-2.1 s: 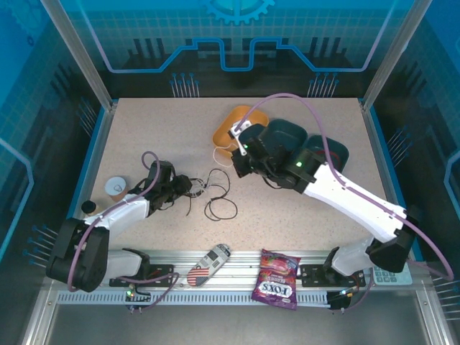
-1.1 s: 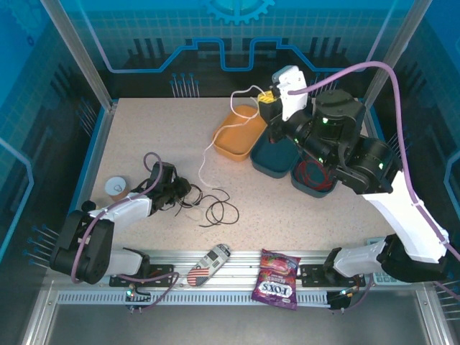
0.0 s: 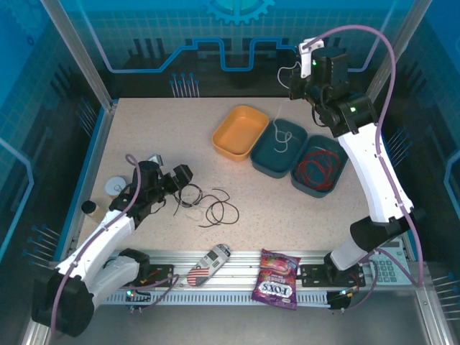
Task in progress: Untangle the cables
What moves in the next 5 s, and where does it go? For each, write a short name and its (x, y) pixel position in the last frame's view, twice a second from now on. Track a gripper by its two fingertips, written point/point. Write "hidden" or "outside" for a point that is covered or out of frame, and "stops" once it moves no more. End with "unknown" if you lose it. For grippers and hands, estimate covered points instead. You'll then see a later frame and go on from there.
long white cable: (282, 112) (279, 129) (277, 142) (275, 146) (279, 150) stops
robot's left gripper: (169, 183)/(188, 172) (165, 185)/(185, 174) (164, 185)/(184, 174) (164, 184)/(185, 174) (164, 185)/(185, 175) (163, 187)/(183, 175) (155, 196)/(173, 180) (154, 201)/(170, 183) (155, 199)/(171, 181) (158, 198)/(173, 181) (163, 196)/(177, 179)
robot's right gripper: (299, 72)/(300, 72) (298, 100)/(299, 100) (294, 117)/(294, 117) (288, 128)/(289, 128) (288, 131)/(297, 130) (262, 140)/(274, 137) (205, 189)/(215, 183) (193, 206)/(203, 200) (194, 207)/(204, 202) (201, 201)/(204, 200) (202, 192)/(202, 192)

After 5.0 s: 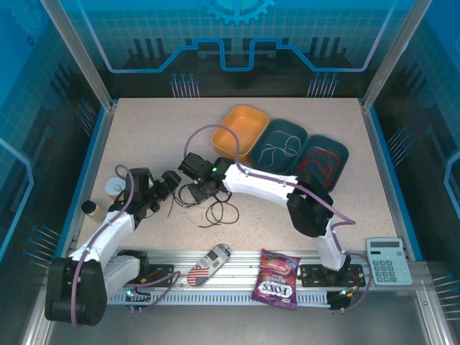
short white cable: (191, 196) (208, 174) (225, 153) (255, 142) (280, 137) (280, 141) (276, 147) (273, 152) stops
robot's left gripper: (163, 196)/(177, 179) (167, 194)/(181, 177) (170, 194)/(184, 179) (172, 195)/(187, 179) (172, 195)/(187, 180) (171, 195)/(186, 180) (170, 196)/(185, 180) (169, 193)/(185, 178) (166, 193)/(184, 180) (175, 200)/(193, 192) (192, 201)/(201, 198)
robot's right gripper: (202, 192)/(202, 191) (207, 172)/(207, 171) (234, 152)/(234, 151) (275, 136)/(276, 136) (293, 130)/(293, 129) (293, 130)/(294, 130) (287, 136)/(288, 136) (283, 142)/(293, 142) (275, 146)/(301, 144) (272, 150)/(298, 147) (275, 151)/(301, 149)

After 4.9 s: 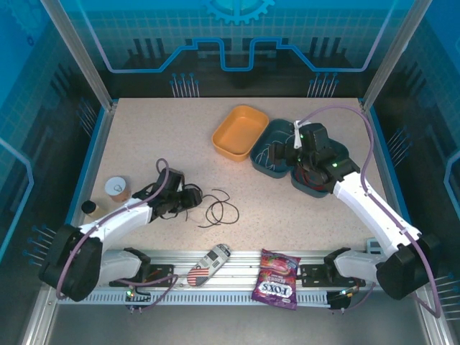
short white cable: (196, 209) (201, 208) (201, 206) (201, 206) (201, 206) (201, 206) (201, 206) (201, 206) (201, 206) (202, 206) (208, 199)
black cable: (205, 200) (208, 196) (205, 190) stops
robot's left gripper: (188, 203)/(198, 199) (207, 183)/(208, 183) (209, 169)/(210, 169) (202, 164)/(202, 164) (195, 168)/(195, 167) (186, 168)/(186, 168) (182, 170)/(182, 170) (180, 172)/(180, 172) (189, 177)/(189, 177) (192, 175)/(192, 175) (192, 171)/(193, 171)
robot's right gripper: (274, 150)/(300, 147) (273, 152)/(299, 150) (226, 182)/(249, 169) (201, 194)/(219, 181) (197, 199)/(209, 188) (194, 196)/(204, 186) (192, 197)/(201, 188) (189, 197)/(195, 190) (186, 192)/(186, 192) (200, 200)/(200, 199) (203, 186)/(204, 186)

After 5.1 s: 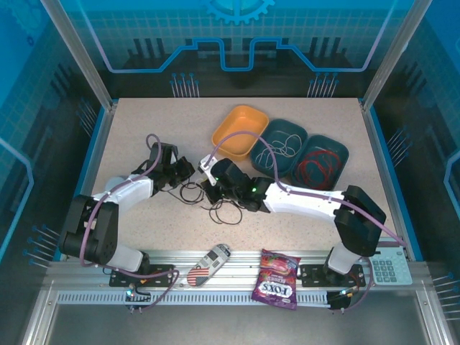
short white cable: (209, 197) (223, 179) (237, 160) (257, 152) (277, 150) (276, 151) (274, 152) (273, 153) hidden hidden (272, 155)
robot's left gripper: (192, 171)/(193, 170) (192, 172)/(193, 171) (192, 172)/(193, 172) (194, 170)/(195, 170) (194, 167)/(194, 167) (193, 166)/(193, 166) (191, 166)/(191, 166) (190, 166)/(190, 165) stops
robot's right gripper: (205, 182)/(205, 182) (215, 163)/(215, 163) (232, 145)/(232, 144) (262, 125)/(263, 125) (283, 119)/(283, 119) (283, 120)/(284, 120) (280, 126)/(281, 126) (276, 127)/(282, 127) (265, 145)/(277, 143) (229, 175)/(240, 169) (209, 187)/(220, 176)

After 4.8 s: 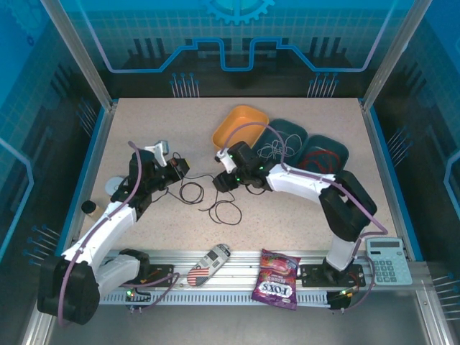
black cable: (202, 180) (202, 180) (202, 180) (201, 175) (201, 168) (207, 159) (215, 147) (220, 145) (221, 143) (227, 133) (236, 130)
black cable: (224, 211) (224, 211) (224, 211) (221, 209) (219, 206) (220, 201) (223, 195) (226, 195) (226, 196) (223, 203) (228, 204)
robot's left gripper: (188, 163)/(189, 163) (190, 164)/(190, 164) (192, 165)/(192, 165) (192, 164)/(193, 164) (191, 164)/(194, 162) (187, 165)/(199, 161) (183, 171)/(198, 167) (198, 182)/(211, 183) (214, 195)/(225, 197) (218, 196)/(226, 198) (202, 183)/(221, 188)
robot's right gripper: (217, 183)/(227, 175) (208, 190)/(218, 176) (204, 180)/(210, 172) (205, 172)/(205, 172) (209, 163)/(209, 162) (219, 152)/(220, 151) (232, 148)/(233, 148) (238, 148)/(238, 148) (236, 147)/(237, 146) (244, 137)/(245, 137) (254, 128)/(254, 128)

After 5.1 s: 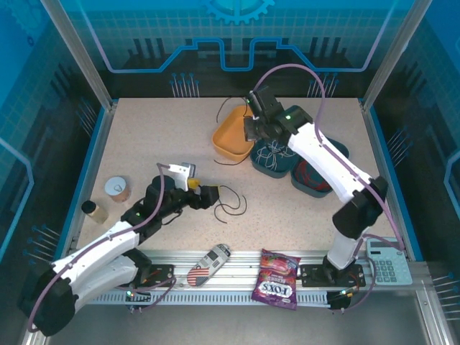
robot's left gripper: (200, 182)/(219, 187) (190, 183)/(211, 188) (188, 183)/(210, 188) (188, 184)/(209, 189) (188, 185)/(209, 189) (188, 185)/(209, 189) (188, 185)/(209, 189) (188, 185)/(209, 189) (177, 189)/(200, 188) (178, 192)/(200, 186) (193, 191)/(213, 184)
robot's right gripper: (254, 129)/(254, 129) (256, 128)/(257, 128) (256, 130)/(256, 130) (258, 130)/(259, 130) (257, 129)/(258, 129) (249, 131)/(249, 131) (247, 137)/(250, 137) (243, 130)/(253, 129) (240, 150)/(254, 147) (244, 180)/(260, 178) (244, 193)/(255, 191)

